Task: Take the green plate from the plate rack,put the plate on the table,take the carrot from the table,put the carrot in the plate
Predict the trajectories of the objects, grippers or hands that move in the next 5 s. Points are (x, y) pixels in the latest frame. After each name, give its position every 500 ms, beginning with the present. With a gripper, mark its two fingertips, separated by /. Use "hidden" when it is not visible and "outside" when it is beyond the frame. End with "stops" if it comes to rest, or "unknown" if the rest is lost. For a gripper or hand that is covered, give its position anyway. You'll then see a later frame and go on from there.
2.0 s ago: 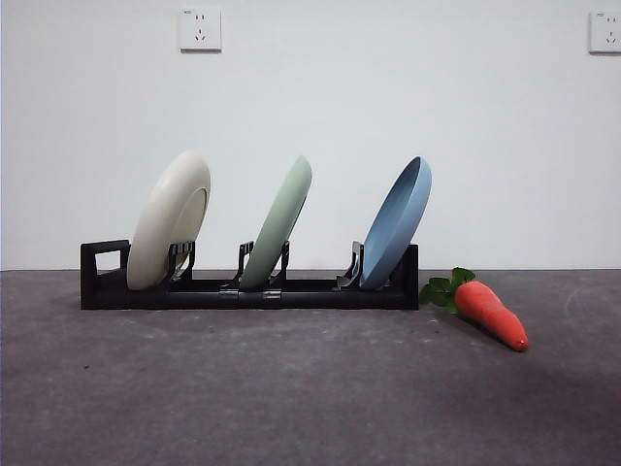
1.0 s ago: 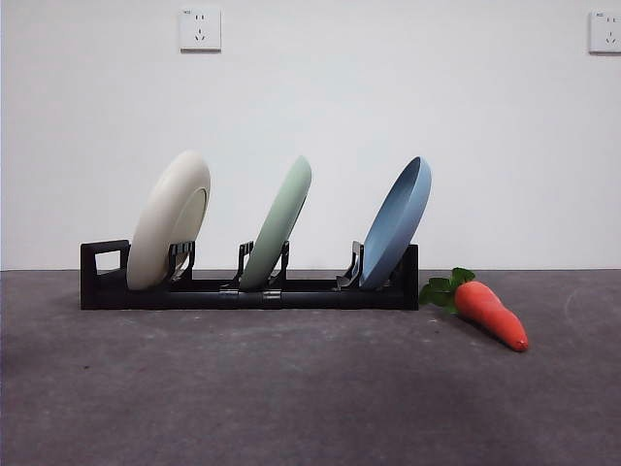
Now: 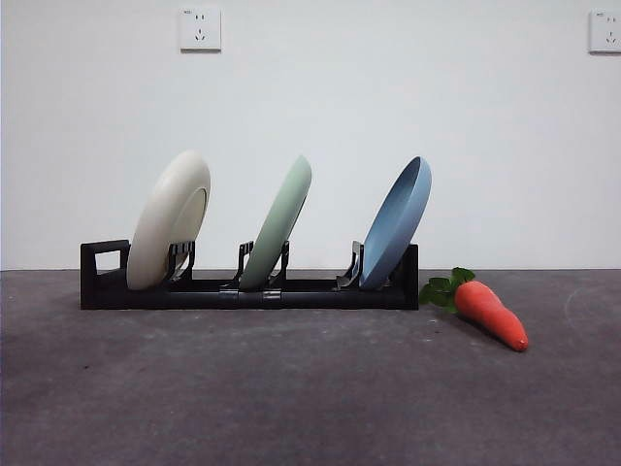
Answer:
green plate: (277, 222) (277, 222) (277, 222) (277, 222) (276, 222) (277, 219) (280, 116) (259, 127) (269, 301) (279, 343) (280, 345)
left gripper: outside (83, 8)/(124, 0) (179, 58)/(229, 30) (242, 147)/(301, 134) (277, 189)/(312, 186) (298, 185)/(310, 187) (298, 66)/(308, 69) (285, 87)/(297, 98) (280, 300)/(291, 324) (295, 350)/(314, 407) (323, 68)/(376, 69)

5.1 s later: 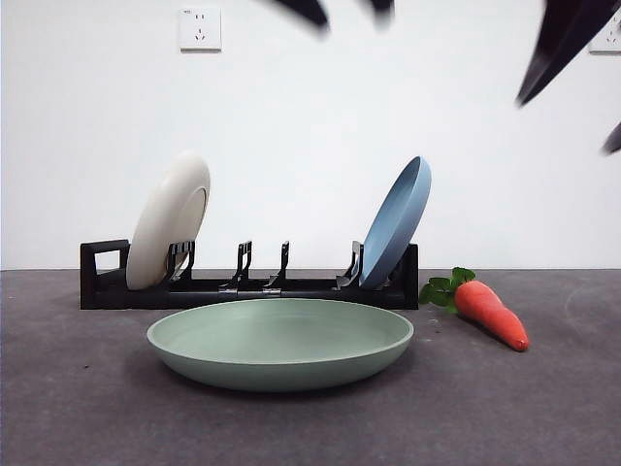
orange carrot with green leaves: (479, 308) (479, 308) (480, 309) (487, 309) (416, 224) (296, 288) (290, 321) stops
right gripper: (518, 105)/(604, 151) (445, 261)/(523, 274) (455, 305)/(511, 309) (467, 308)/(500, 304) (395, 224)/(430, 220) (273, 287)/(312, 280) (280, 249)/(340, 258) (293, 152)/(381, 185) outside outside outside

